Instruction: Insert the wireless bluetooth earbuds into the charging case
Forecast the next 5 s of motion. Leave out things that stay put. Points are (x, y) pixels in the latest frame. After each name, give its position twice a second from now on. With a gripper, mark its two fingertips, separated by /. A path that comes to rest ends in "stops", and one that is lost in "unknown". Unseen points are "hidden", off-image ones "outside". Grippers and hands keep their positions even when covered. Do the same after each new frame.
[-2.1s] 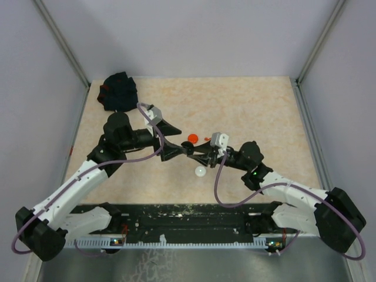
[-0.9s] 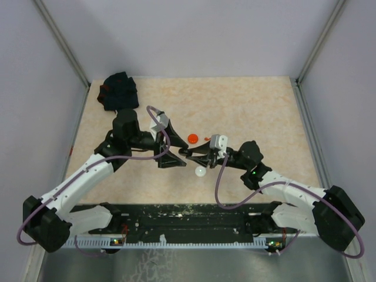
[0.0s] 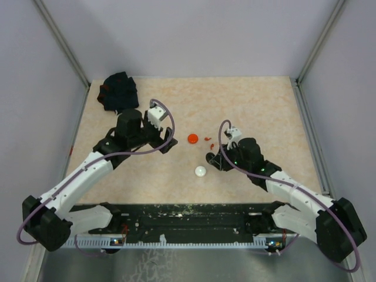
black charging case: (210, 157) (215, 173) stops
red charging case: (193, 139) (193, 139) (193, 139) (193, 139) (193, 139) hidden hidden hidden (178, 135) (176, 137) (176, 137)
robot's left gripper: (164, 129)/(177, 141) (159, 133)/(173, 143) (156, 134)/(171, 143) (148, 133)/(164, 138) (148, 135)/(163, 138) (148, 136)/(163, 139) (148, 136)/(163, 139) (157, 133)/(167, 133) (167, 136)/(173, 135) (172, 136)/(175, 136) (174, 137)/(175, 137)
robot's right gripper: (210, 161)/(213, 160) (215, 176)/(218, 176) (212, 175)/(222, 176) (206, 154)/(219, 150) (192, 143)/(202, 137) (190, 144)/(199, 138) (190, 144)/(197, 139) (185, 142)/(191, 135) (177, 141)/(182, 133) stops

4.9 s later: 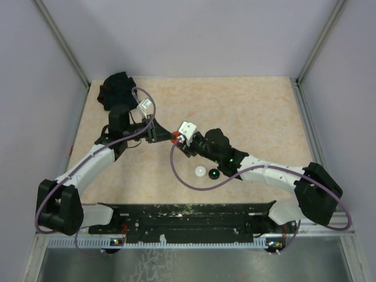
red charging case: (176, 137) (175, 135) (178, 143) (181, 151) (181, 153) (182, 148) (182, 145) (181, 143) (181, 142) (181, 145) (181, 146)
robot's left gripper: (174, 136)/(175, 136) (173, 134)/(173, 134) (178, 143)/(178, 143) (179, 151)/(179, 151) (179, 154)/(179, 154) (175, 145)/(177, 155) (174, 142)/(177, 153) (178, 141)/(179, 151) (180, 141)/(180, 150) (180, 145)/(180, 149) (180, 145)/(180, 149)
robot's right gripper: (175, 143)/(180, 134) (176, 154)/(182, 140) (180, 151)/(184, 138) (181, 155)/(182, 147) (181, 157)/(181, 152) (183, 150)/(184, 146) (184, 144)/(185, 140) (183, 142)/(184, 138) (183, 143)/(183, 139) (183, 146)/(183, 143) (183, 147)/(183, 141)

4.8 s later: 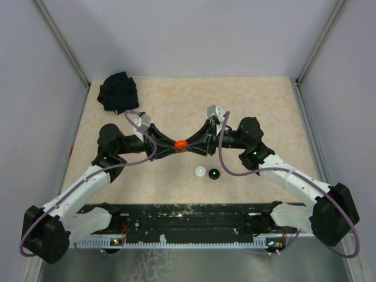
red charging case: (181, 146) (180, 147) (180, 148) (176, 140) (164, 130) (160, 127) stops
robot's left gripper: (180, 145)/(180, 149) (179, 145)/(179, 149) (178, 149)/(178, 153) (174, 142)/(175, 145) (161, 130)/(164, 133) (158, 129)/(160, 132) stops
robot's right gripper: (183, 147)/(183, 143) (182, 147)/(183, 140) (182, 143)/(183, 137) (186, 137)/(189, 131) (203, 141)/(208, 138) (212, 142)/(217, 142) (212, 146)/(215, 145) stops

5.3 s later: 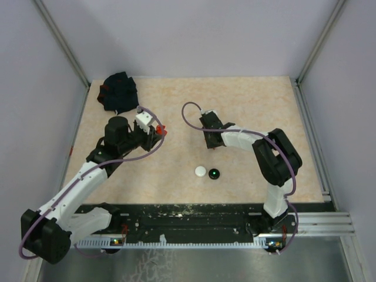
red charging case: (161, 130) (163, 132) (165, 130) (167, 131) (169, 131) stops
red earbud: (213, 146) (213, 146) hidden hidden (183, 122) (181, 124) (176, 128) (173, 131) stops
robot's left gripper: (159, 133)/(162, 135) (161, 134)/(164, 136) (163, 133)/(165, 135) (165, 134)/(167, 137) (167, 133)/(169, 136) stops
robot's right gripper: (210, 146)/(213, 145) (211, 146)/(213, 146) (209, 144)/(211, 144) (197, 126)/(199, 125) (186, 120)/(188, 118) (178, 127)/(179, 125) (175, 129)/(176, 126) (172, 130)/(172, 128) stops

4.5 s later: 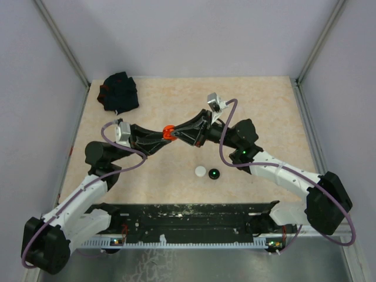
red charging case: (170, 133) (169, 133) (169, 132) (167, 130) (159, 126) (154, 124) stops
robot's left gripper: (169, 134)/(170, 138) (169, 135)/(170, 139) (169, 134)/(170, 138) (166, 133)/(168, 136) (156, 126)/(159, 129) (152, 127)/(155, 130) stops
robot's right gripper: (170, 131)/(171, 129) (171, 131)/(172, 130) (172, 134)/(174, 129) (176, 132)/(181, 125) (198, 130)/(206, 127) (203, 135)/(209, 133) (202, 138)/(207, 136) stops

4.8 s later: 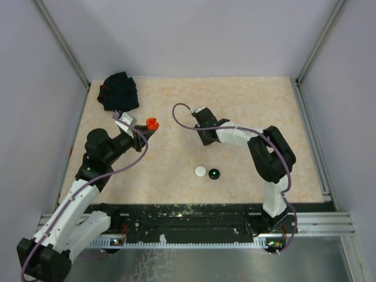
red charging case: (152, 124) (156, 126) (160, 128) (164, 129) (165, 127) (165, 128) (165, 129) (164, 130) (164, 130) (163, 129) (161, 128)
robot's left gripper: (151, 127)/(154, 129) (154, 128)/(156, 131) (157, 131)/(159, 134) (162, 131)/(164, 135) (164, 128)/(166, 132) (164, 129)/(166, 134) (164, 131)/(166, 135) (163, 131)/(165, 135) (163, 131)/(165, 135) (162, 130)/(164, 135) (160, 129)/(163, 133)
robot's right gripper: (205, 142)/(208, 141) (197, 127)/(200, 126) (186, 121)/(188, 120) (172, 125)/(173, 124) (164, 129)/(165, 127) (161, 132)/(162, 130) (162, 132)/(162, 131) (162, 132)/(163, 131) (163, 131)/(164, 130) (163, 130)/(165, 129) (165, 128)/(166, 128)

